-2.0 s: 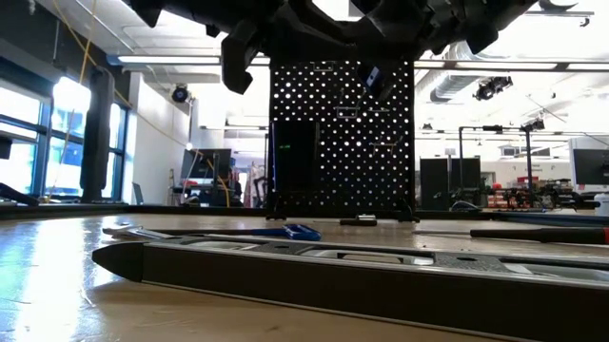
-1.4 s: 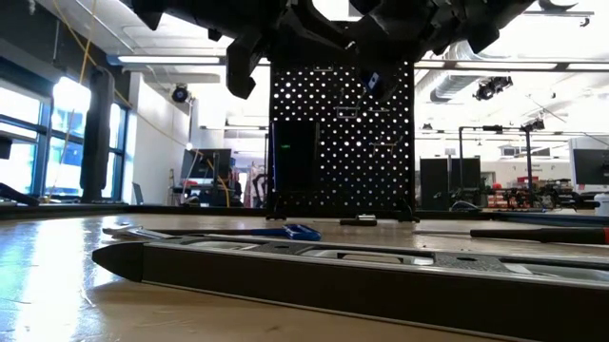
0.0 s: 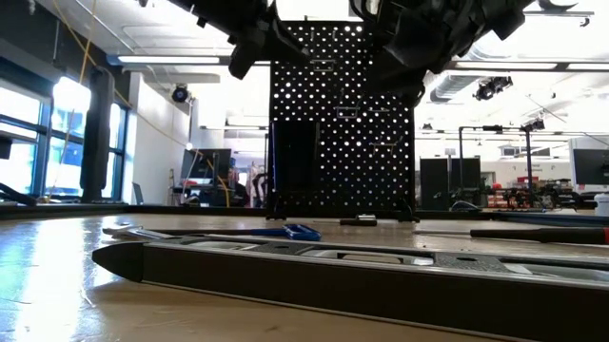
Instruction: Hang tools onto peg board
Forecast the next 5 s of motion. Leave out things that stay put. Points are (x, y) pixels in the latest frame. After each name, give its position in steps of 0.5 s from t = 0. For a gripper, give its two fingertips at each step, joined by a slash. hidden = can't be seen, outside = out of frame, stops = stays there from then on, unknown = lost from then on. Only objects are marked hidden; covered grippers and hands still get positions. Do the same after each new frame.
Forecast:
silver metal socket: (365, 219) (365, 219) (365, 219) (365, 219) (365, 219) (365, 219) (365, 219) (350, 219) (336, 219) stops
robot's left gripper: (304, 53)/(304, 59) (290, 85)/(292, 88) (287, 103)/(289, 103) (290, 111)/(294, 111) (293, 95)/(298, 95) (278, 58)/(281, 57) (280, 46)/(278, 43) (277, 45)/(273, 42) stops
robot's right gripper: (368, 77)/(364, 91) (372, 94)/(370, 105) (373, 108)/(373, 116) (374, 112)/(374, 120) (392, 144)/(394, 146) (399, 193)/(402, 194) (378, 215)/(380, 214) (363, 226)/(365, 224) (349, 212)/(355, 211) (328, 203)/(336, 204) (329, 222)/(337, 221)

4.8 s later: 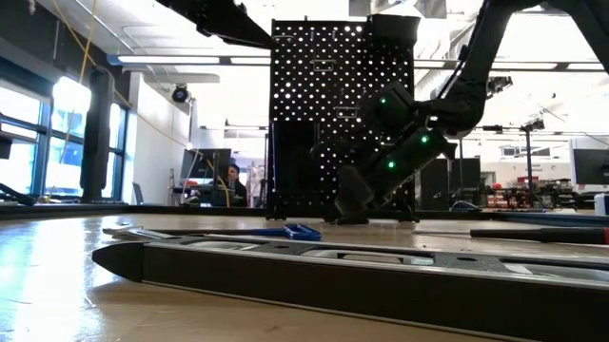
silver metal socket: (331, 219) (332, 219) hidden hidden hidden hidden hidden hidden hidden hidden (287, 45)
small black screwdriver: (344, 221) (345, 221) (351, 222) (356, 223) stops
robot's left gripper: (274, 47)/(270, 43) (274, 47)/(270, 43) (278, 40)/(275, 33) (281, 34)/(278, 22) (285, 22)/(280, 5) (289, 8)/outside outside outside outside outside (292, 28)/(292, 24)
robot's right gripper: (325, 219)/(334, 218) (330, 223)/(334, 223) (333, 212)/(336, 211) (333, 143)/(334, 141) (315, 38)/(317, 35) outside outside outside outside outside outside

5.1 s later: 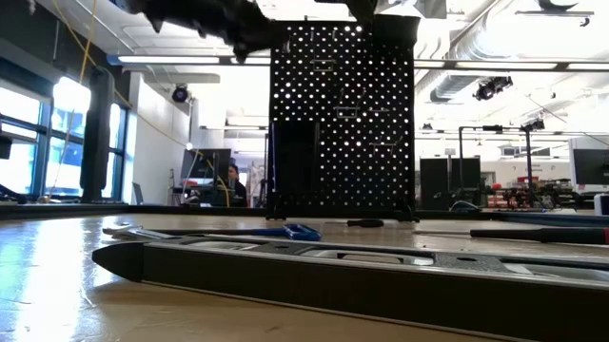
silver metal socket: (287, 45) (298, 105) hidden hidden hidden hidden hidden hidden hidden hidden hidden
robot's left gripper: (291, 44)/(292, 41) (301, 106)/(303, 106) (294, 113)/(296, 112) (296, 111)/(300, 109) (291, 72)/(293, 69) (250, 20)/(242, 10) (206, 77)/(189, 64) (211, 86)/(194, 72) (235, 118)/(219, 109) (250, 127)/(235, 118) (255, 123)/(242, 114)
robot's right gripper: outside outside outside outside (362, 22)/(365, 16) (417, 72)/(408, 78) (457, 112)/(438, 126) outside outside outside outside

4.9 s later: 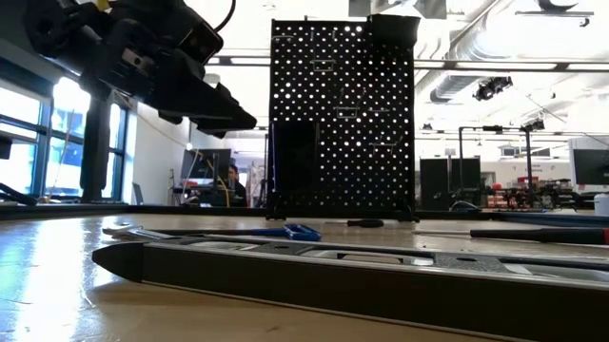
robot's left gripper: (255, 124)/(242, 115) (256, 122)/(243, 113) (257, 121)/(244, 112) (264, 107)/(251, 97) (280, 36)/(268, 18) (312, 45)/(299, 27) (320, 23)/(299, 3) (327, 4)/outside (329, 3)/outside (327, 9)/(320, 2) (321, 24)/(315, 17)
robot's right gripper: outside outside outside outside (526, 45)/(519, 46) outside outside outside outside (316, 11)/(313, 7) (330, 18)/(328, 12)

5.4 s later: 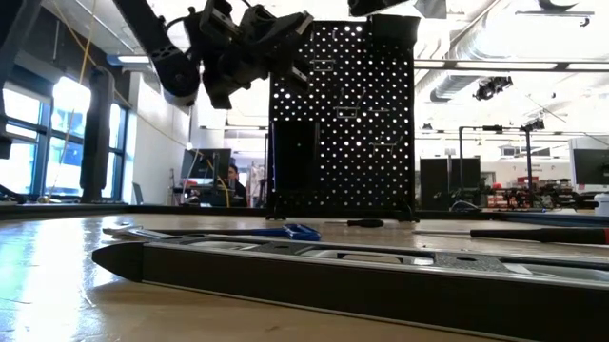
short silver metal cylinder: (304, 25) (301, 71) (299, 99) hidden hidden hidden hidden hidden hidden hidden hidden
robot's left gripper: (309, 26)/(303, 20) (297, 79)/(296, 76) (295, 109)/(296, 108) (293, 115)/(295, 113) (296, 113)/(299, 110) (306, 82)/(307, 77) (312, 70)/(311, 65) (314, 67)/(313, 62) (318, 66)/(317, 61) (321, 71)/(320, 67) (321, 71)/(320, 66)
robot's right gripper: (354, 15)/(352, 7) (369, 28)/(366, 20) (371, 30)/(368, 24) (395, 39)/(390, 34) (449, 45)/(438, 45) outside/(589, 87) outside outside outside outside outside

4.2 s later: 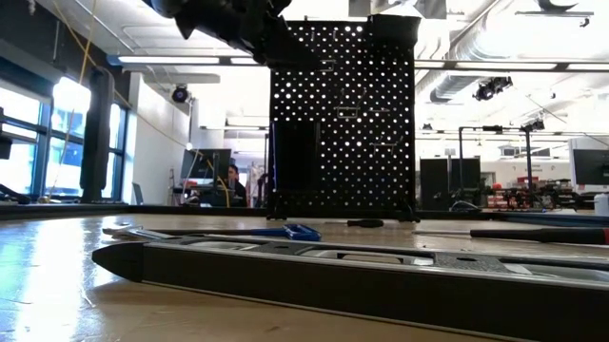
slim silver metal tool: hidden hidden hidden hidden hidden hidden (411, 10) (393, 15) (378, 16) (372, 25) (377, 33)
robot's left gripper: (320, 68)/(319, 63) (321, 71)/(319, 67) (321, 71)/(320, 67) (321, 70)/(320, 65) (322, 67)/(320, 61) (324, 54)/(320, 46) (341, 32)/(336, 15) (369, 50)/(366, 30) (376, 40)/(374, 16) (376, 56)/(375, 24) (372, 64)/(371, 34)
robot's right gripper: outside outside outside outside outside outside (436, 13)/(435, 8) (394, 22)/(393, 16) (381, 20)/(380, 14) (373, 29)/(372, 23) (381, 37)/(380, 31)

